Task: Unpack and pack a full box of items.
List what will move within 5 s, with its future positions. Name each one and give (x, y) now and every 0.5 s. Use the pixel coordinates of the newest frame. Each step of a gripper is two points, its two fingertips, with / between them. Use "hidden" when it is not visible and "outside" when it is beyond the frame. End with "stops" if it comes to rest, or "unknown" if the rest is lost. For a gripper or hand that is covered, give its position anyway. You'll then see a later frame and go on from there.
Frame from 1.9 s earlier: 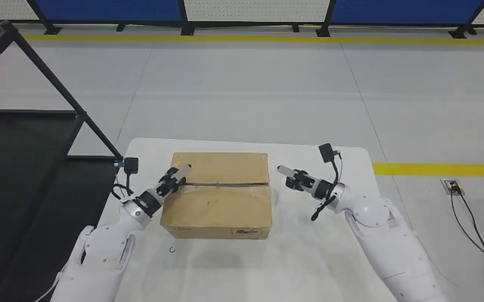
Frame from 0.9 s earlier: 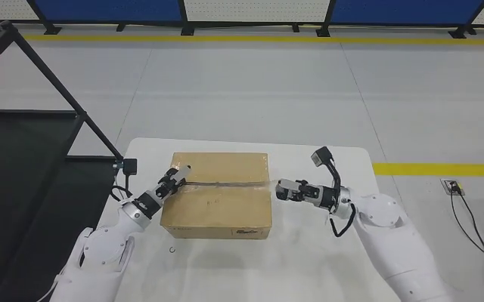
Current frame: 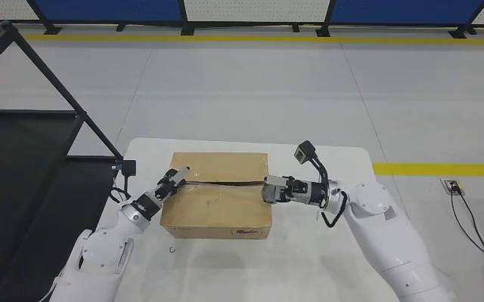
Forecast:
robot's left gripper: (178, 173)/(188, 167) (185, 179)/(198, 187) (181, 174)/(217, 196) (187, 163)/(225, 188) (187, 158)/(226, 182) (186, 154)/(226, 177) (190, 158)/(228, 187) (184, 159)/(222, 189) (185, 155)/(223, 184) (184, 150)/(223, 176) (184, 150)/(223, 176)
robot's right gripper: (267, 178)/(263, 192) (274, 177)/(260, 193) (274, 161)/(258, 183) (279, 162)/(262, 184) (272, 167)/(268, 179) (274, 168)/(272, 181) (273, 168)/(272, 182) (271, 167)/(270, 181) (271, 168)/(270, 181) (278, 161)/(280, 174) (273, 162)/(285, 168)

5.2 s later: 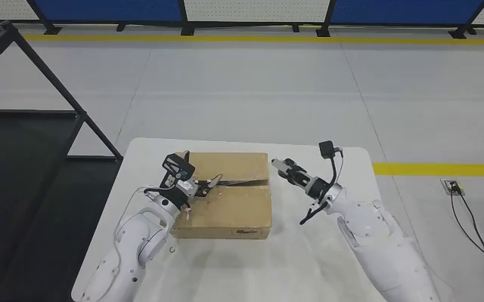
robot's left gripper: (184, 150)/(223, 176) (185, 150)/(224, 177) (186, 151)/(224, 177) (185, 151)/(224, 176) (183, 151)/(222, 175) (183, 152)/(221, 175) (185, 153)/(222, 176) (185, 152)/(223, 175) (184, 152)/(222, 175) (185, 152)/(223, 174) (163, 144)/(204, 159)
robot's right gripper: (272, 161)/(282, 165) (272, 166)/(272, 166) (272, 175)/(272, 175) (274, 176)/(274, 176) (276, 175)/(276, 175) (276, 174)/(277, 175) (277, 165)/(288, 179) (288, 164)/(284, 172) (257, 175)/(257, 175) (255, 175)/(255, 175) (249, 177)/(249, 177)

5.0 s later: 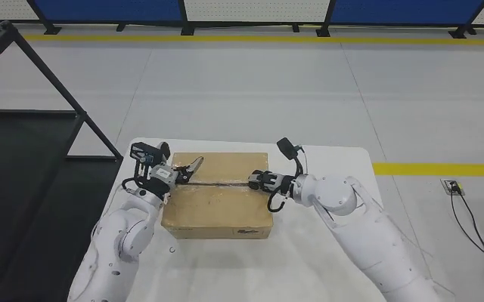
robot's left gripper: (163, 144)/(204, 159) (115, 155)/(154, 157) (100, 167)/(136, 163) (97, 174)/(131, 169) (96, 181)/(129, 175) (99, 183)/(132, 180) (106, 185)/(139, 183) (114, 181)/(148, 181) (121, 177)/(155, 178) (124, 175)/(158, 176) (126, 172)/(161, 174)
robot's right gripper: (249, 177)/(249, 177) (235, 175)/(235, 175) (223, 180)/(223, 180) (211, 179)/(211, 180) (200, 181)/(201, 181) (187, 183)/(187, 183) (177, 181)/(178, 181) (184, 178)/(184, 179) (197, 176)/(197, 176) (217, 179)/(218, 179) (242, 181)/(242, 181)

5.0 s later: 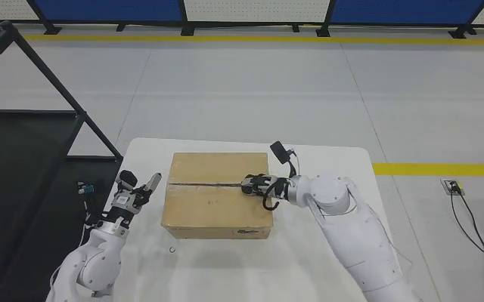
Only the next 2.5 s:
robot's left gripper: (126, 172)/(161, 174) (126, 172)/(161, 174) (128, 173)/(162, 175) (127, 173)/(163, 175) (121, 170)/(155, 170) (97, 164)/(126, 156)
robot's right gripper: (242, 181)/(242, 181) (262, 178)/(263, 178) (272, 177)/(272, 178) (269, 182)/(269, 182) (276, 172)/(276, 173) (298, 149)/(296, 169)

